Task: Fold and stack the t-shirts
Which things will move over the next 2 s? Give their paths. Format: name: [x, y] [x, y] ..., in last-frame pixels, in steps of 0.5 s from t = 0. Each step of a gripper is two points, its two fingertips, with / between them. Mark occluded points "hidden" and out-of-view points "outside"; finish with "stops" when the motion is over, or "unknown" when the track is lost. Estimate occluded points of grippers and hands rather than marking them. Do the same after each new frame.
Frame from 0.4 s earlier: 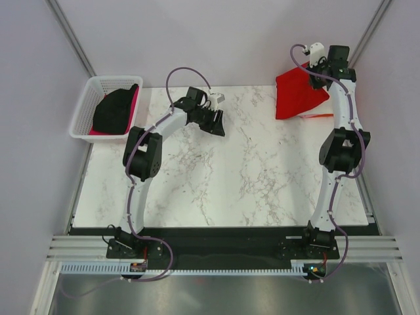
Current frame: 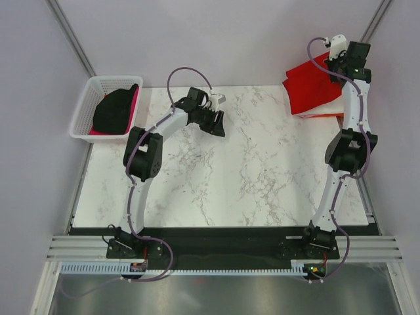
red folded t-shirt: [312, 87] [310, 92] [312, 91] [310, 94] [320, 91]
robot's left gripper: [218, 133]/[225, 136] [222, 134]/[229, 138] [222, 135]/[229, 139] [213, 121]/[227, 129] [193, 95]/[211, 105]
robot's right gripper: [331, 73]/[331, 73] [334, 82]/[334, 82] [341, 83]/[342, 83] [318, 84]/[340, 79] [282, 101]/[301, 102]

